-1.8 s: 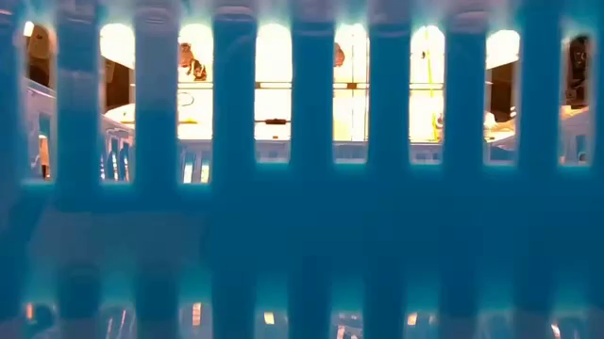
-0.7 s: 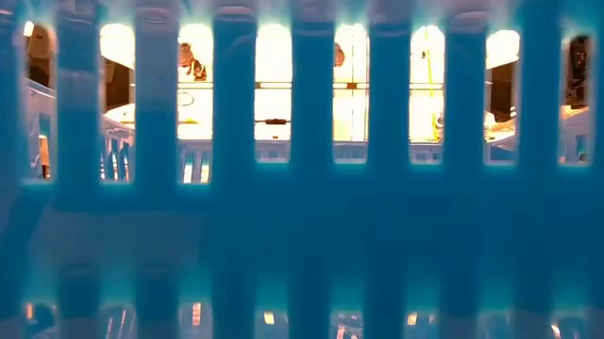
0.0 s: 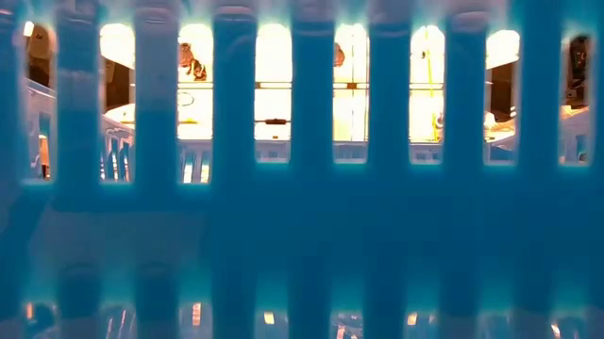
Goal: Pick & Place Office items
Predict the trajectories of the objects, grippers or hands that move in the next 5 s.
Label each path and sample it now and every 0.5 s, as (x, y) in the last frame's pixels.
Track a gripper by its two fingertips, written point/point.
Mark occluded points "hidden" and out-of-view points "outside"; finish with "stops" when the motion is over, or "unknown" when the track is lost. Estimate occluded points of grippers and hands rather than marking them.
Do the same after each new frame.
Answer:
right gripper: (464, 83)/(464, 96) (464, 83)/(464, 96) (464, 83)/(464, 96) (465, 76)/(465, 96) (467, 50)/(470, 99) (460, 61)/(466, 107) (437, 95)/(458, 125) (415, 129)/(449, 142) (405, 154)/(449, 158) (415, 166)/(462, 169) (425, 168)/(455, 171)

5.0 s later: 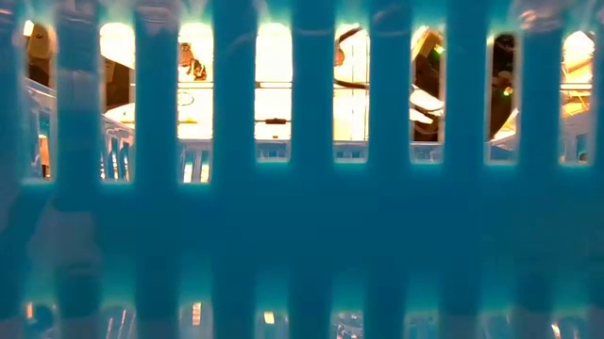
dark flat box: hidden hidden (420, 137) (376, 105) (340, 92) (316, 92) (316, 92) (316, 92) (315, 92) (298, 63) (272, 22)
left gripper: (156, 85)/(156, 96) (156, 85)/(156, 96) (156, 85)/(156, 96) (147, 61)/(146, 92) (154, 49)/(153, 92) (185, 48)/(184, 96) (251, 53)/(247, 99) (295, 60)/(288, 97) (298, 74)/(294, 94) (291, 58)/(285, 73) (262, 18)/(257, 33)
right gripper: (425, 168)/(455, 171) (429, 166)/(451, 169) (413, 124)/(428, 134) (369, 96)/(379, 109) (337, 86)/(344, 102) (321, 89)/(327, 105) (321, 89)/(327, 105) (321, 89)/(327, 105) (321, 85)/(325, 108) (328, 86)/(331, 106) (376, 69)/(376, 95)

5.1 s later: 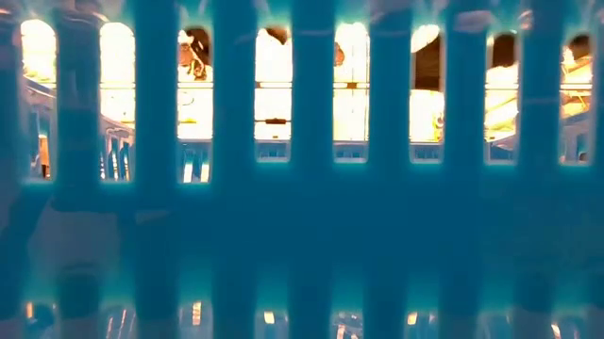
dark flat box: (266, 13) hidden hidden hidden (376, 45) (376, 53) (230, 271) (193, 325) stops
left gripper: (255, 9)/(250, 24) outside outside outside (326, 36)/(319, 53) (323, 31)/(313, 56) (320, 25)/(308, 68) (257, 0)/(265, 45) (220, 2)/(223, 42) (210, 14)/(208, 42) (196, 58)/(194, 72)
right gripper: (387, 64)/(387, 92) (427, 78)/(426, 96) (427, 78)/(426, 95) (427, 78)/(426, 94) (427, 78)/(426, 94) (427, 78)/(426, 94) (427, 78)/(426, 94) (427, 78)/(426, 94) (427, 78)/(426, 94) (427, 79)/(426, 95) (453, 85)/(453, 102)

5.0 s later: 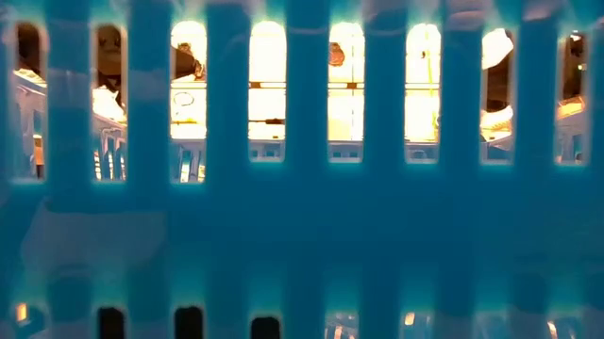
left gripper: (196, 58)/(194, 72) (191, 109)/(189, 117) (156, 151)/(142, 155) (179, 154)/(150, 158) (199, 163)/(156, 167) (208, 174)/(157, 178) (201, 174)/(159, 178) (188, 170)/(154, 174) (186, 169)/(153, 173) (194, 172)/(156, 177) (193, 172)/(156, 176)
right gripper: (453, 85)/(453, 102) (472, 98)/(472, 113) (468, 107)/(470, 121) stops

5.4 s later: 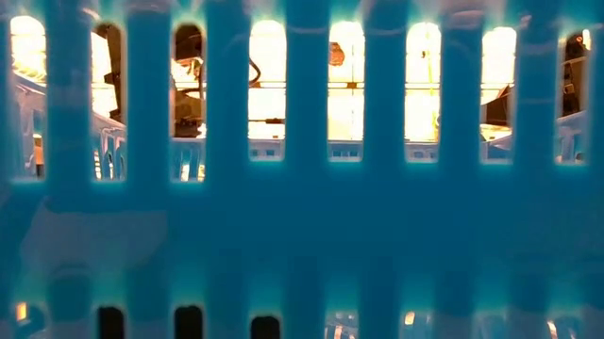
maroon box: hidden hidden hidden hidden hidden hidden hidden hidden hidden (188, 115) (183, 86)
left gripper: (184, 168)/(151, 171) (176, 170)/(146, 174) (178, 173)/(148, 176) (187, 177)/(154, 181) (187, 177)/(162, 181) (187, 177)/(167, 181) (184, 169)/(167, 174) (184, 157)/(169, 164) (189, 135)/(175, 145) (180, 108)/(170, 120) (173, 84)/(165, 97)
right gripper: (468, 107)/(470, 121) (468, 107)/(470, 121) (468, 107)/(470, 121) (468, 107)/(470, 121) (468, 107)/(470, 121) (468, 107)/(470, 121) (468, 107)/(470, 121) (468, 107)/(470, 121) (468, 107)/(470, 123) (468, 103)/(470, 121) (464, 77)/(465, 95)

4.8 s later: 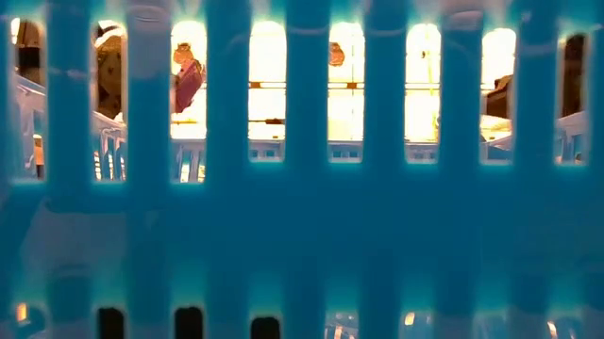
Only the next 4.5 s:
maroon box: (183, 89) (182, 81) (188, 80) (242, 79) (254, 76) (259, 73) (259, 73) (269, 50) hidden hidden
left gripper: (174, 87)/(166, 100) (172, 79)/(164, 92) (182, 74)/(177, 89) (234, 71)/(233, 88) (244, 69)/(242, 86) (245, 67)/(243, 85) (243, 64)/(242, 89) (226, 42)/(225, 87) (189, 44)/(187, 77) (152, 45)/(149, 68)
right gripper: (468, 96)/(470, 113) (458, 49)/(458, 68) (446, 45)/(446, 68) (364, 54)/(364, 73) (296, 45)/(296, 64) (265, 54)/(265, 71) (276, 53)/(276, 66) (287, 41)/(287, 55) (327, 24)/(327, 37) (366, 7)/(366, 20)

